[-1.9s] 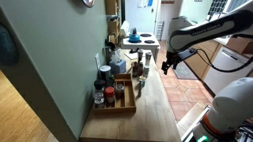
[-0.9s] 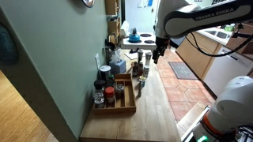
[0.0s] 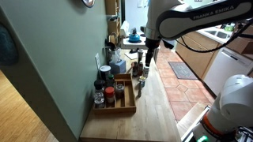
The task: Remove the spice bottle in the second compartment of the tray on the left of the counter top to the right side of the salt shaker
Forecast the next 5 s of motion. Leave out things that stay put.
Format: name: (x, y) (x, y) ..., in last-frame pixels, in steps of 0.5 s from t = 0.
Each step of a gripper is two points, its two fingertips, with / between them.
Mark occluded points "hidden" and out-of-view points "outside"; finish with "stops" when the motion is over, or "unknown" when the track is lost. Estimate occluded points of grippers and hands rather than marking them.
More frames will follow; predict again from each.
glass spice bottle with silver lid: (120, 91) (120, 91) (120, 91) (120, 91) (120, 91) (120, 91) (120, 91) (121, 90) (125, 84) (133, 75) (136, 71)
gripper: (151, 57)/(148, 66) (135, 68)/(136, 78) (126, 75)/(127, 84) (122, 78)/(123, 86) (120, 83)/(122, 91) (119, 82)/(120, 91) (118, 85)/(119, 92) (119, 85)/(120, 90) (123, 79)/(124, 84) (132, 70)/(132, 74) (138, 66)/(136, 70)

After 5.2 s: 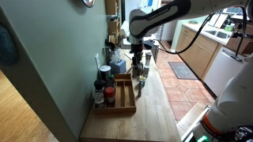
glass spice bottle with silver lid: (137, 71) (143, 62) (148, 53) (152, 44) (151, 48) (151, 52) (149, 56) (148, 59) stops
gripper: (138, 66)/(136, 70) (143, 60)/(141, 63) (150, 49)/(147, 51) (155, 40)/(151, 41) (156, 43)/(151, 44) (154, 51)/(149, 51) (152, 56)/(147, 55) (151, 60)/(146, 59) (152, 58)/(144, 57) (153, 49)/(145, 50) (152, 37)/(145, 39)

